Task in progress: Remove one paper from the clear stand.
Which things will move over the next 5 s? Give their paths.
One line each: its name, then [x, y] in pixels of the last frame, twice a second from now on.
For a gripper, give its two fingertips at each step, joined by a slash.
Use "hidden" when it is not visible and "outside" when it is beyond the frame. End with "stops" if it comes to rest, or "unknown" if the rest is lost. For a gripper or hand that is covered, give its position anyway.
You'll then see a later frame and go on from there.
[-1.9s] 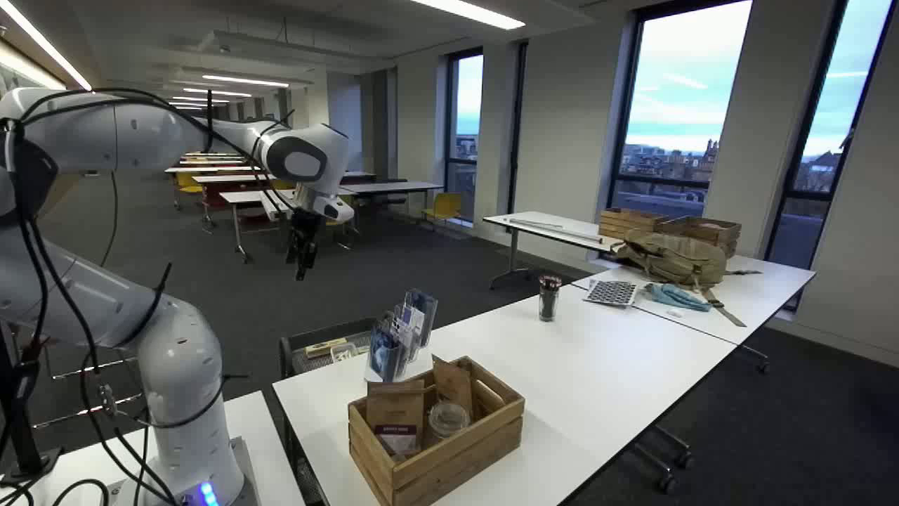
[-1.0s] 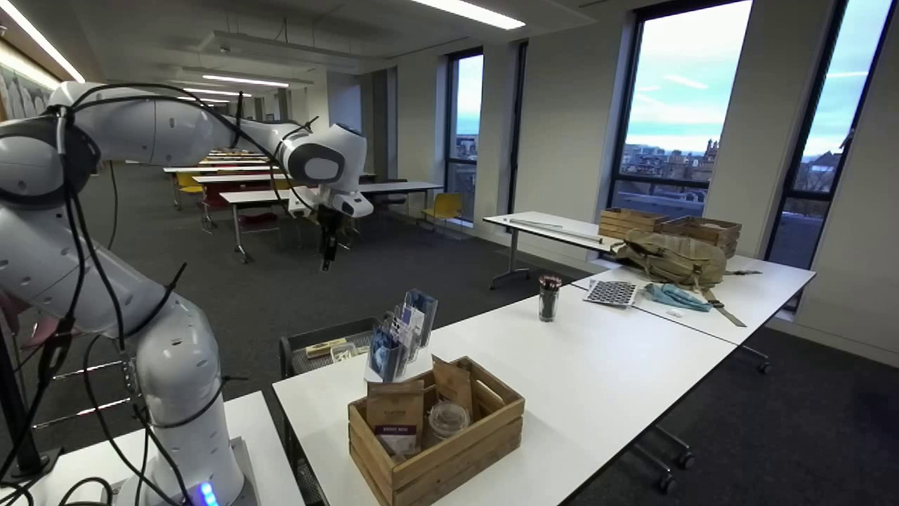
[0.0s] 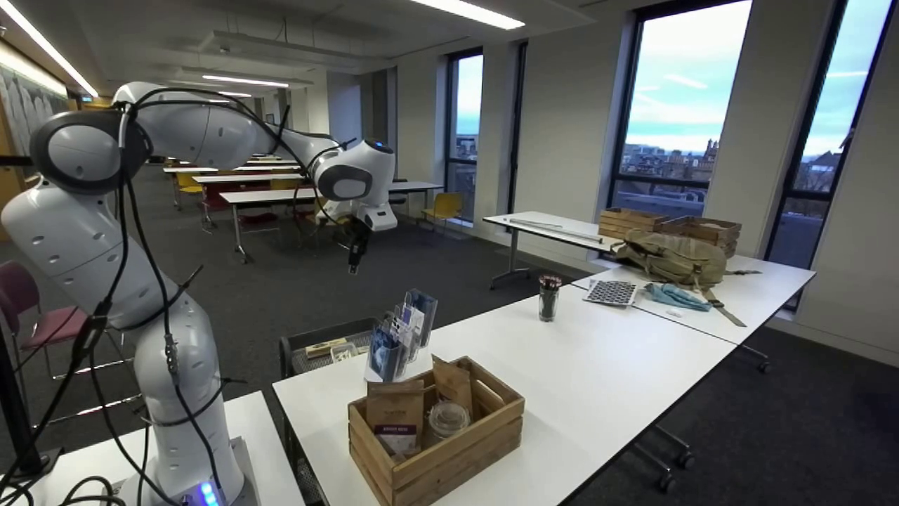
gripper: [354, 273]/[363, 255] [362, 291]/[378, 276] [374, 304]/[398, 294] [375, 304]/[401, 295] [373, 312]/[398, 305] [375, 314]/[391, 309] [378, 306]/[394, 302] [383, 302]/[397, 300] [390, 309]/[404, 306] [393, 312]/[407, 310] [397, 315]/[411, 311]

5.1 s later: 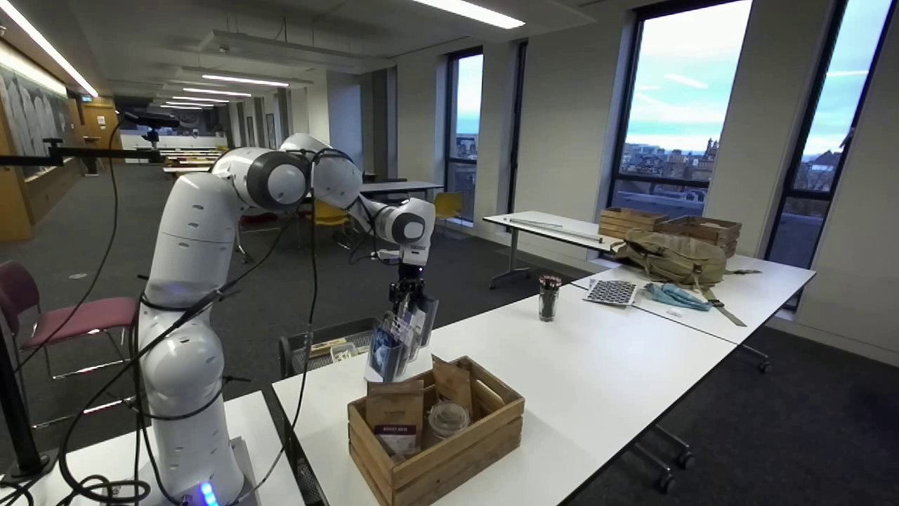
white printed leaflet: [402, 330] [402, 330] [402, 330] [402, 333] [402, 334] [402, 334] [404, 325] [403, 313] [399, 301] [385, 297] [356, 310]
gripper: [398, 315]/[411, 312] [396, 318]/[409, 314] [394, 324]/[407, 320] [400, 324]/[405, 322] [402, 324]/[403, 324] [403, 320]/[403, 320] [407, 307]/[407, 307] [409, 292]/[409, 292] [407, 277]/[407, 277] [387, 273]/[387, 273] [364, 284]/[364, 284]

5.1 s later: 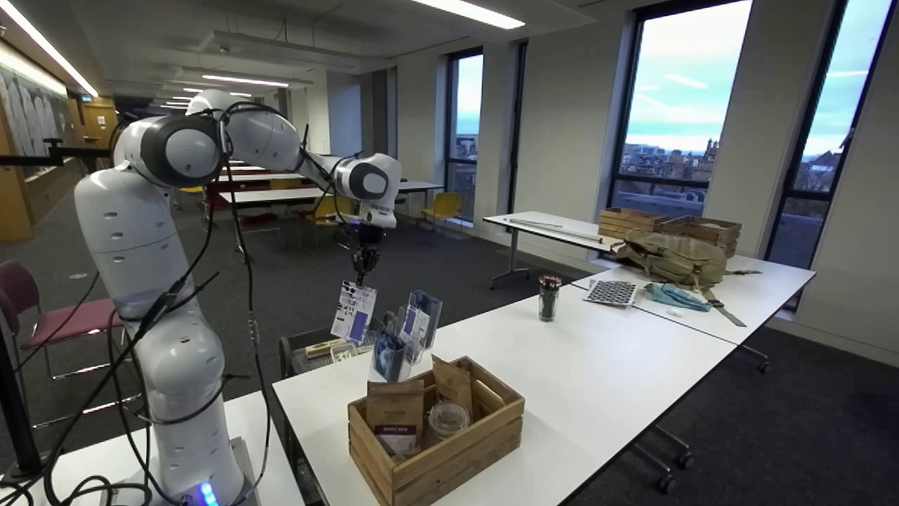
white printed leaflet: [353, 312] [347, 348] [359, 351] [367, 347] [365, 353] [364, 359] [366, 362] [371, 368] stops
gripper: [362, 288]/[362, 288] [357, 322]/[357, 322] [363, 327]/[363, 327] [368, 318]/[368, 318] [368, 327]/[368, 327] [366, 332]/[366, 332] [369, 334]/[369, 334] [374, 343]/[374, 343] stops

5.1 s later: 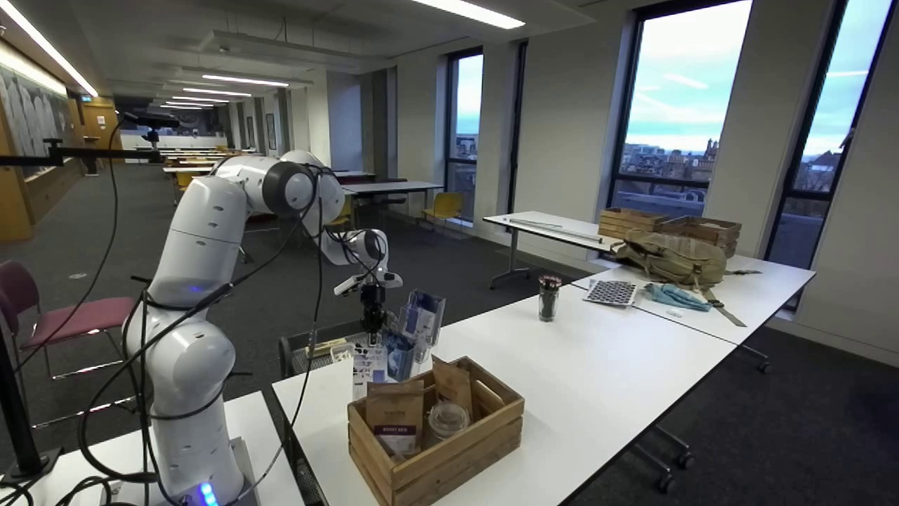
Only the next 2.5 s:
white printed leaflet: [369, 372] [364, 380] [358, 388] [353, 395] stops
gripper: [373, 346]/[373, 346] [370, 346]/[369, 346] [371, 343]/[363, 344] [364, 334]/[355, 329] [366, 305]/[366, 294] [382, 292]/[387, 278]

